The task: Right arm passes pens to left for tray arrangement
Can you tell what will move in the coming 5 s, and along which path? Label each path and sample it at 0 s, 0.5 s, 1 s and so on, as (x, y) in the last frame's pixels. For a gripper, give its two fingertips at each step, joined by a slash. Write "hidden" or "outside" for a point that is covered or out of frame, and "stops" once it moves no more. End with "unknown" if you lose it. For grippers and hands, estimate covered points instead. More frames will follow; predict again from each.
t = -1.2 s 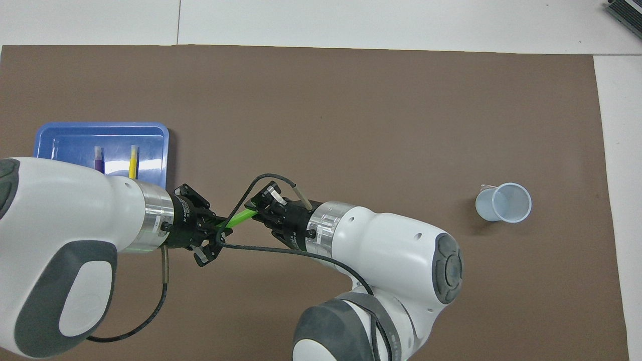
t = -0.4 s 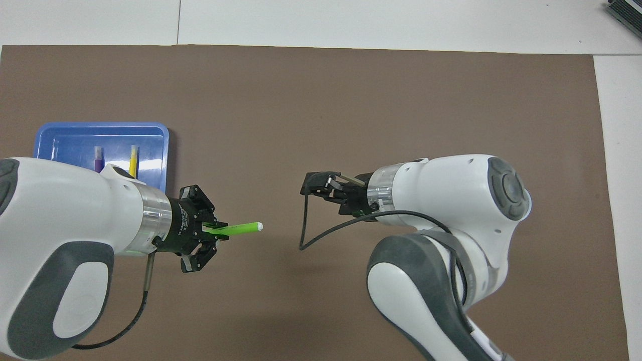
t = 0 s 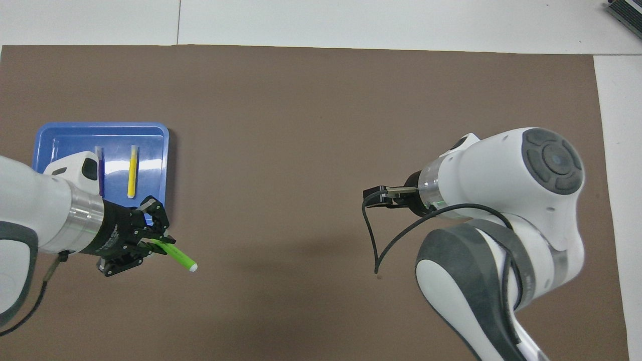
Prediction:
green pen: (174, 253) (90, 250) (54, 236) (61, 211) (69, 192) (74, 185) stops
robot's left gripper: (163, 240)/(157, 247) (78, 245)/(69, 246) (62, 231)/(53, 231) (66, 203)/(59, 203) (73, 188)/(65, 188) (77, 181)/(70, 182) (82, 175)/(68, 179) (95, 171)/(60, 179) (83, 164)/(47, 173) (77, 150)/(38, 160) (82, 145)/(37, 152)
robot's right gripper: (420, 203)/(378, 203) (518, 183)/(475, 199) (550, 158)/(503, 178) (556, 169)/(510, 187) (605, 159)/(556, 171) (625, 162)/(574, 175) outside/(597, 188) (637, 156)/(586, 173) (584, 157)/(533, 172) (575, 157)/(526, 170) (577, 166)/(528, 173)

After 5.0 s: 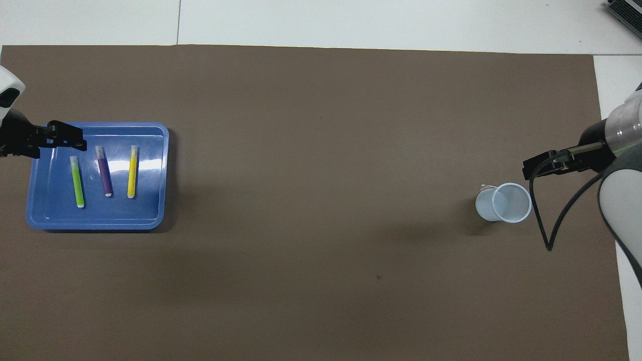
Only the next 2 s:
robot's left gripper: (82, 145)/(37, 152) (69, 145)/(18, 151) (55, 157)/(0, 162) (62, 157)/(7, 162) (57, 161)/outside
robot's right gripper: (577, 166)/(528, 173) (591, 162)/(540, 168) stops

